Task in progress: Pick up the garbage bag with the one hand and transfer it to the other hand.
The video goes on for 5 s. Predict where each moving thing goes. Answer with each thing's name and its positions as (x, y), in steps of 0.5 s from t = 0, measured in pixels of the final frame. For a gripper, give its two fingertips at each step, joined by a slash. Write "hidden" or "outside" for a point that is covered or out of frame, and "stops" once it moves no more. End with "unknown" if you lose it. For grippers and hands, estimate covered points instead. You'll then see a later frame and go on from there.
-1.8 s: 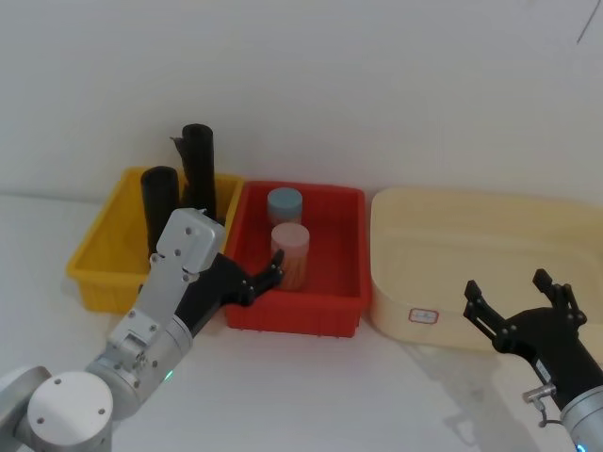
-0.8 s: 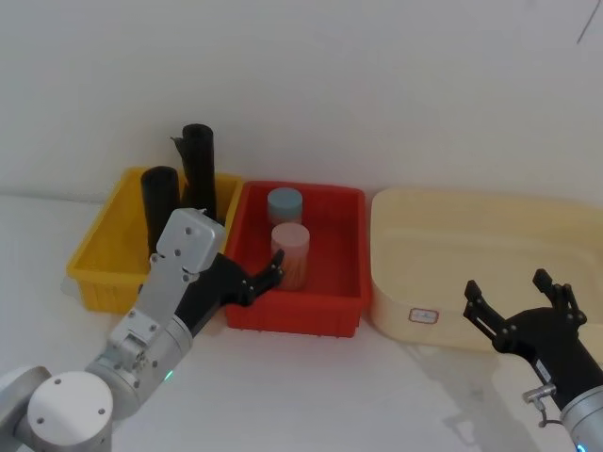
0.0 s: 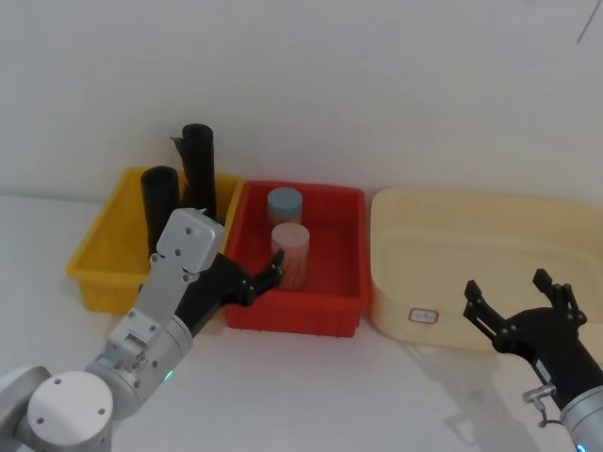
robot's left gripper: (227, 223)/(282, 258) (229, 219)/(284, 254) (208, 209)/(264, 247) (122, 219)/(182, 253) (80, 241)/(140, 268) (80, 248)/(137, 270) (103, 221)/(159, 243) (115, 207)/(172, 230) (119, 211)/(175, 234) (125, 216)/(177, 240) (141, 218)/(188, 242)
robot's right gripper: (470, 280)/(536, 268) (466, 279)/(531, 265) (441, 261)/(500, 242) (402, 224)/(456, 203) (360, 195)/(411, 172) (329, 184)/(379, 160) (309, 177)/(358, 151) (307, 173)/(355, 147) (308, 175)/(356, 149) (305, 175)/(353, 148) (297, 172)/(345, 144)

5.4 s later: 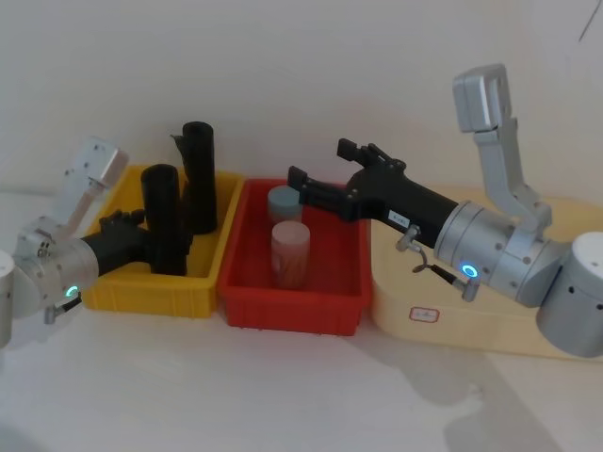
robot's left gripper: (146, 217)/(192, 240) (144, 208)/(190, 231) (150, 205)/(196, 229) (157, 206)/(194, 225) (165, 210)/(186, 221) stops
robot's right gripper: (289, 168)/(337, 140) (284, 168)/(332, 138) (284, 166)/(332, 136) (287, 166)/(335, 137) (293, 182)/(339, 157) (282, 197)/(324, 178) (265, 209)/(305, 192) (257, 222)/(297, 203) (264, 229)/(302, 210) (268, 238)/(306, 218) (271, 239)/(302, 223)

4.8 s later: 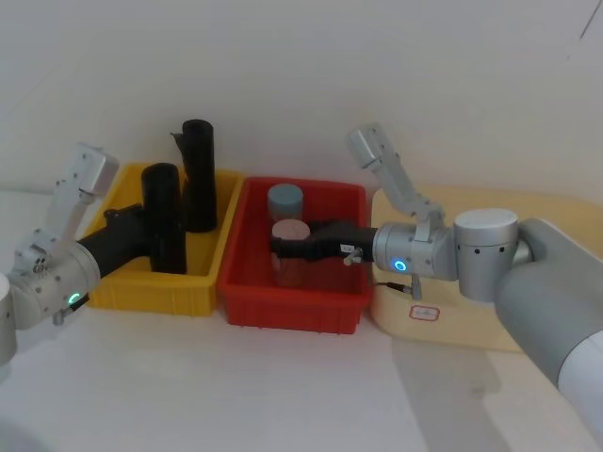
black garbage bag roll: (164, 221) (164, 221) (164, 221) (164, 221) (164, 221) (164, 221) (164, 220) (163, 216) (177, 203) (213, 173) (249, 143)
pink-lidded toothpick jar: (290, 256) (293, 251) (297, 243) (323, 212) (386, 181) (459, 193) (481, 209) (470, 228) (463, 239) stops
robot's left gripper: (167, 210)/(185, 220) (167, 210)/(185, 220) (167, 210)/(185, 220) (167, 210)/(185, 220) (167, 211)/(185, 220) (167, 210)/(185, 220) (167, 210)/(185, 220) (167, 210)/(185, 220) (165, 183)/(184, 193) (182, 125)/(200, 137) (250, 121)/(265, 133)
robot's right gripper: (269, 240)/(305, 221) (274, 238)/(299, 225) (278, 228)/(304, 214) (305, 195)/(334, 179) (367, 166)/(401, 149) (448, 174)/(487, 159) (470, 182)/(509, 168) (461, 180)/(519, 159) stops

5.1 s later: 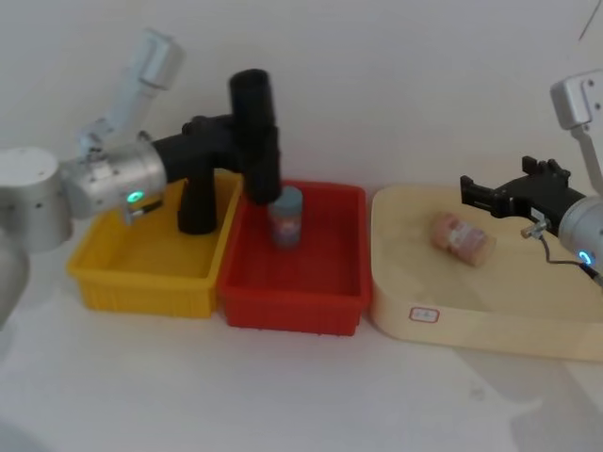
black garbage bag roll: (256, 137) (334, 141) (379, 147) (389, 148) stops
robot's left gripper: (266, 124)/(281, 136) (346, 130)/(358, 143) (389, 136)/(400, 150) (400, 138)/(410, 152) stops
robot's right gripper: (462, 176)/(521, 156) (471, 153)/(532, 131) (467, 131)/(528, 107) (448, 121)/(505, 100) (426, 105)/(481, 86) (415, 95)/(467, 77) (394, 95)/(444, 75) (377, 101)/(425, 78) (364, 104)/(412, 80) (359, 107)/(406, 82) (354, 107)/(402, 81)

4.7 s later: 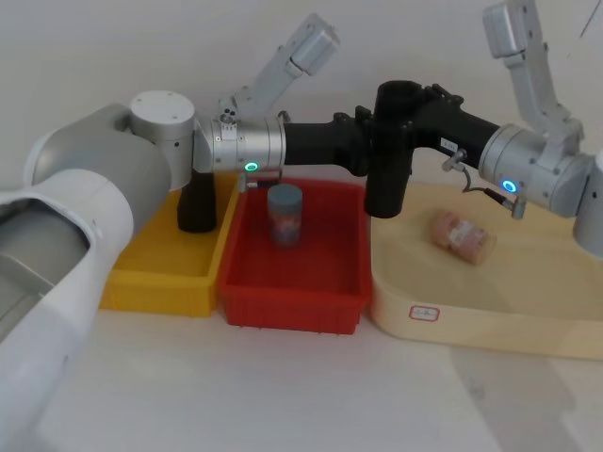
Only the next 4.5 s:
black garbage bag roll: (392, 149) (392, 149) (391, 149) (390, 150) (390, 150) (399, 150) (411, 150) (439, 167) (482, 209) (531, 288)
robot's left gripper: (404, 138)/(413, 153) (404, 138)/(413, 153) (404, 138)/(413, 153) (404, 138)/(413, 153) (404, 138)/(413, 153) (403, 136)/(416, 156) (397, 128)/(420, 164) stops
robot's right gripper: (356, 107)/(404, 82) (354, 106)/(402, 81) (358, 102)/(394, 83) (361, 100)/(390, 85) (362, 100)/(390, 85) (363, 100)/(390, 85) (372, 101)/(400, 87) (410, 102)/(441, 89) (459, 110)/(504, 97) (508, 121)/(574, 111)

